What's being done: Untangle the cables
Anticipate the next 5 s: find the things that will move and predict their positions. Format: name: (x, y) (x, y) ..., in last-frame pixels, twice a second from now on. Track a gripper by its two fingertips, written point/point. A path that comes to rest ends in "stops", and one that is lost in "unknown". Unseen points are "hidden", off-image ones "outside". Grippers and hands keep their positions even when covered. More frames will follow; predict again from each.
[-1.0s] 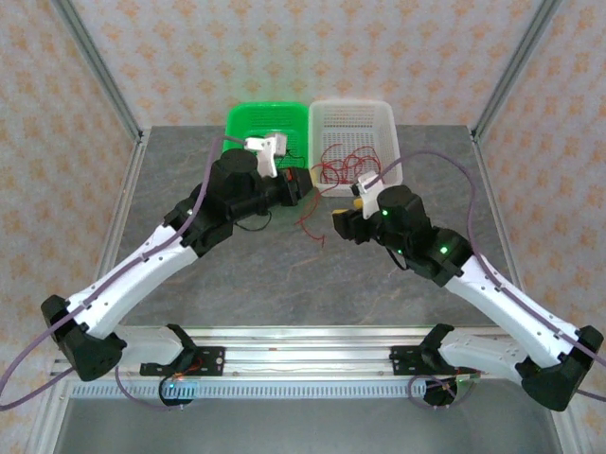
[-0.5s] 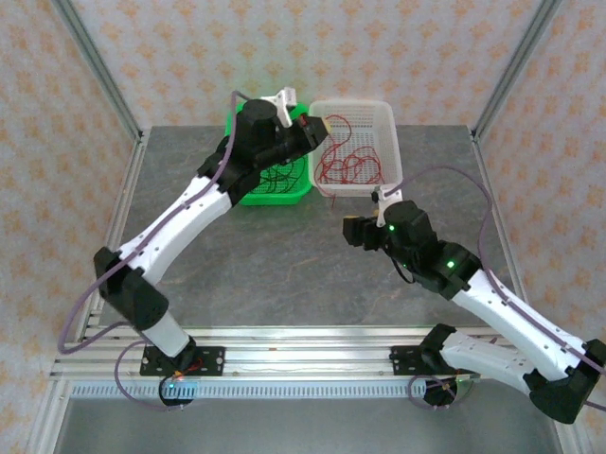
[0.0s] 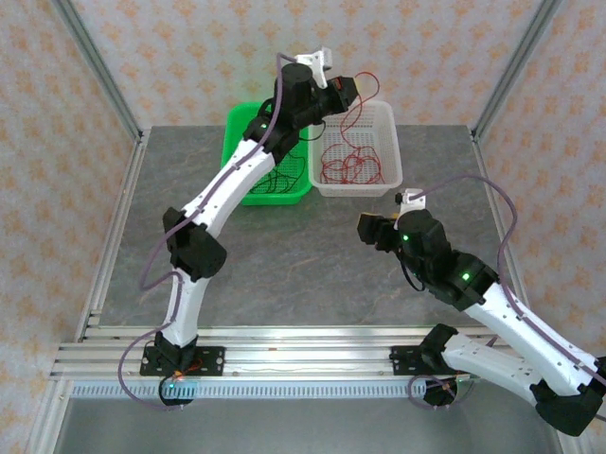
red cable: (355, 124) (349, 138) (352, 156) (353, 162) stops
robot's left gripper: (354, 82)/(354, 82) (352, 105)/(352, 105) (351, 133)/(351, 133) (345, 138)/(359, 134) (339, 127)/(358, 124) (261, 100)/(289, 98) (168, 199)/(192, 187) (134, 236)/(154, 219) (164, 213)/(190, 205) (171, 208)/(204, 202) (172, 208)/(205, 202)
robot's right gripper: (365, 215)/(392, 216) (365, 218)/(391, 220) (365, 220)/(391, 222) (365, 220)/(390, 223) (370, 221)/(397, 225) (405, 206)/(435, 217) (426, 217)/(453, 230) (414, 220)/(442, 226) (416, 199)/(446, 206) stops

